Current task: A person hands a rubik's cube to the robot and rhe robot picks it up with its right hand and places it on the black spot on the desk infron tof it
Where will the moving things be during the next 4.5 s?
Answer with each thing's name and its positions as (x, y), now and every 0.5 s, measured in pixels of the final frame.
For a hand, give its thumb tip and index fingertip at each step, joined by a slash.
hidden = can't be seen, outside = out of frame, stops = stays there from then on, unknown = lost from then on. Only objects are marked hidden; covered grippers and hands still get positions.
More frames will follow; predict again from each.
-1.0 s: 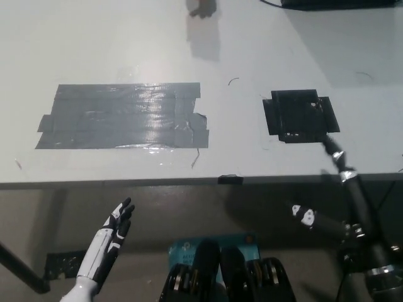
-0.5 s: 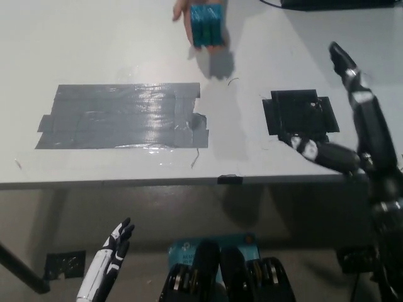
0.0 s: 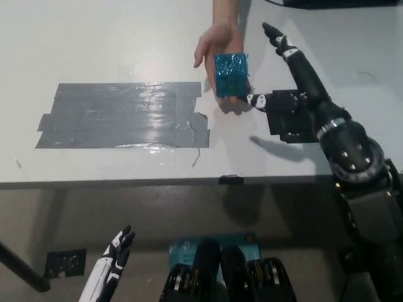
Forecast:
teal wrapped Rubik's cube: (231, 75) (250, 77) (254, 69) (252, 71) (275, 43) (308, 63) (312, 94) (305, 112) (303, 114) (298, 114)
left robot hand: (127, 249)/(129, 226) (128, 249)/(129, 225) (129, 245)/(130, 221) (130, 237)/(132, 214) (130, 233)/(132, 210) (133, 237)/(131, 213) (136, 237)/(132, 212) (137, 236)/(133, 212) (138, 236)/(134, 212) (136, 240)/(134, 217)
right robot hand: (240, 97)/(264, 25) (234, 86)/(254, 25) (232, 73)/(251, 25) (230, 67)/(244, 44) (254, 47)/(272, 2) (289, 61)/(312, 22) (296, 88)/(320, 46) (301, 52)/(342, 23) (320, 37)/(385, 0) (301, 168)/(358, 112)
human hand: (195, 66)/(220, 101) (215, 68)/(239, 103) (233, 64)/(245, 93) (222, 58)/(239, 87) (234, 35)/(262, 72) outside outside outside outside outside

